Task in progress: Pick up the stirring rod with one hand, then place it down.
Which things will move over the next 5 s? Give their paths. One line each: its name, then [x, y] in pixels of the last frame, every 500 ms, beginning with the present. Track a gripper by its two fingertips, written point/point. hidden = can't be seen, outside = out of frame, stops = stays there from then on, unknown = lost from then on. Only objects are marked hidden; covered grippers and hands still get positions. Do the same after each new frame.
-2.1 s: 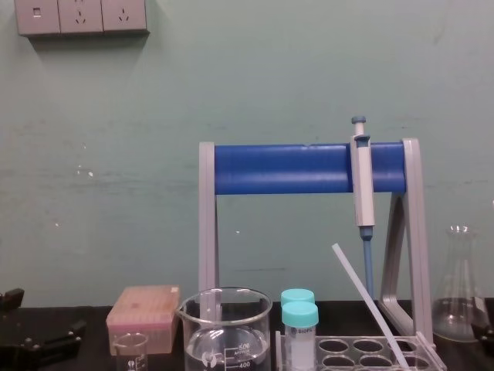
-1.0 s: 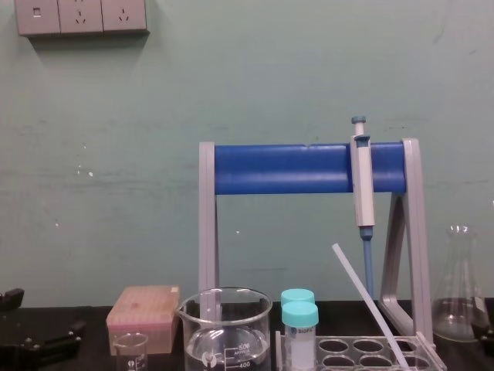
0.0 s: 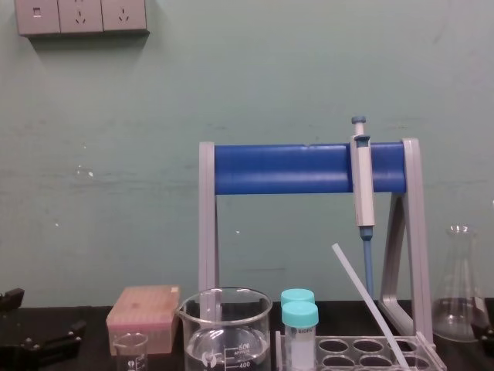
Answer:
white stirring rod: [382, 322] [382, 322] [382, 322] [382, 322] [382, 322] [382, 322] [382, 322] [382, 322] [381, 321] [383, 287] [388, 203]
right gripper: [475, 329]/[492, 294] [444, 290]/[482, 254] [404, 258]/[456, 222] [340, 261]/[383, 228] [323, 284]/[364, 263] [320, 291]/[360, 273] [321, 289]/[357, 272] [332, 285]/[350, 276] [339, 281]/[349, 277] [344, 243]/[354, 239] [352, 152]/[362, 149]

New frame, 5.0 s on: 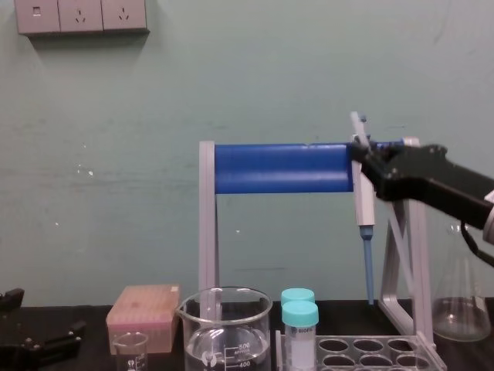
white stirring rod: [388, 203] [401, 193] [409, 214] stops
right gripper: [352, 152]/[362, 149] [374, 138]/[385, 135] [382, 157]/[393, 154] stops

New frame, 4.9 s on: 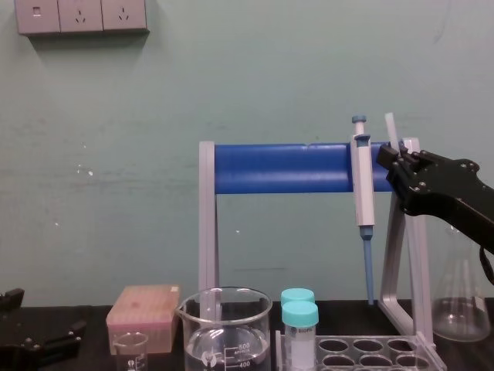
white stirring rod: [408, 213] [401, 227] [391, 244] [389, 268] [386, 292] [385, 307] [385, 312] [382, 320] stops
right gripper: [381, 155]/[391, 152] [370, 170]/[381, 168] [360, 186]/[371, 182] [356, 212]/[367, 208] [352, 237]/[362, 234] [349, 254]/[359, 250] [346, 258]/[361, 251] [336, 260]/[363, 245] [334, 242]/[375, 221] [407, 199]/[460, 189] [455, 272]/[491, 252]

